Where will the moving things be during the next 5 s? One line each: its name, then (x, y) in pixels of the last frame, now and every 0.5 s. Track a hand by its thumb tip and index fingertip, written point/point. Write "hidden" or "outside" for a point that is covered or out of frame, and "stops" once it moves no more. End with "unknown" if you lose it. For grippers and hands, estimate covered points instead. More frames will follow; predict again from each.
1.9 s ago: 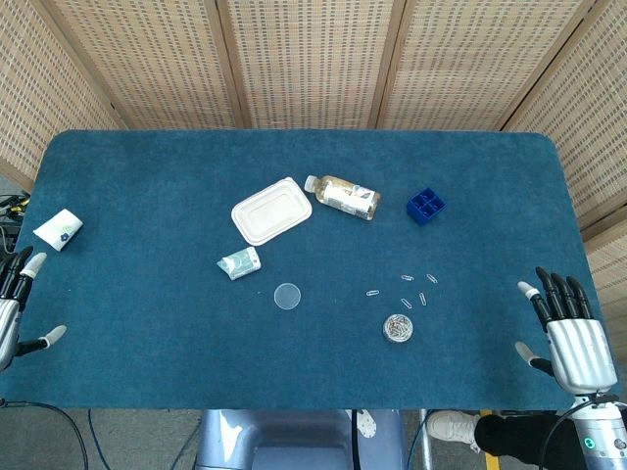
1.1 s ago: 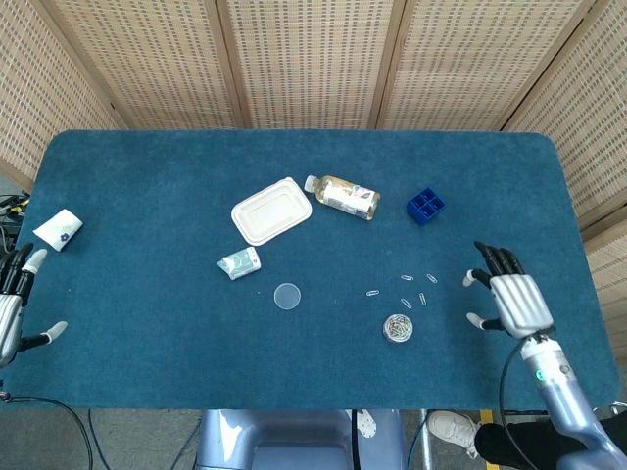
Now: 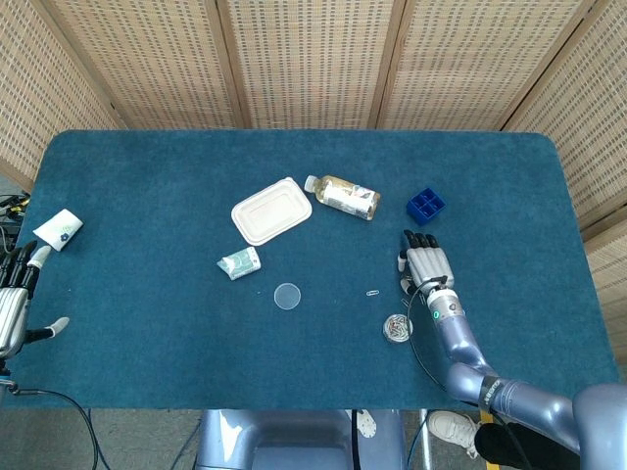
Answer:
silver paper clip: (407, 278) (407, 278) (407, 278) (406, 279) (397, 288) (389, 307) (389, 325) (396, 326) stops
right robot hand: (403, 281)/(401, 269) (406, 282)/(405, 273) (407, 281)/(406, 275) (406, 281)/(406, 277) (397, 290)/(399, 286) (389, 309)/(391, 305) (388, 327)/(390, 323) (396, 328)/(398, 324) (401, 331)/(402, 326) (403, 332)/(395, 316) (408, 317)/(399, 299)

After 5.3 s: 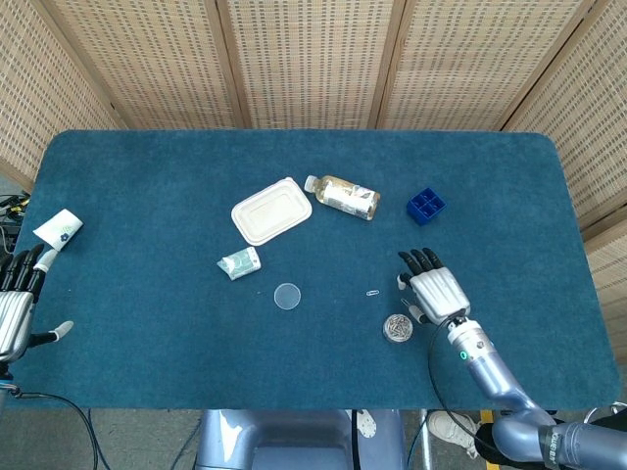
silver paper clip: hidden hidden (432, 278) (432, 278) (432, 278) (432, 278) (431, 278) (419, 284) (397, 305) (391, 325) (396, 327)
right robot hand: (411, 308)/(402, 288) (426, 298)/(419, 280) (434, 288)/(430, 272) (428, 284)/(427, 270) (432, 282)/(432, 269) (433, 282)/(432, 272) (431, 281)/(431, 274) (420, 286)/(420, 282) (398, 307)/(398, 302) (391, 327)/(392, 322) (399, 329)/(398, 325)

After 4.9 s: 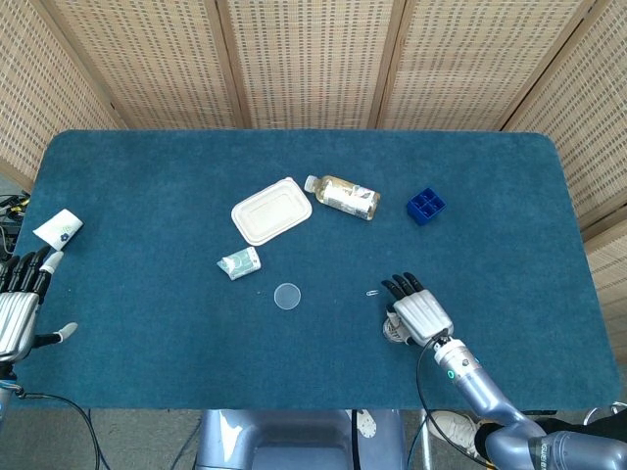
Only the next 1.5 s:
right robot hand: (398, 329)/(398, 325) (402, 331)/(401, 326) (401, 332)/(390, 316) (429, 328)/(412, 296)

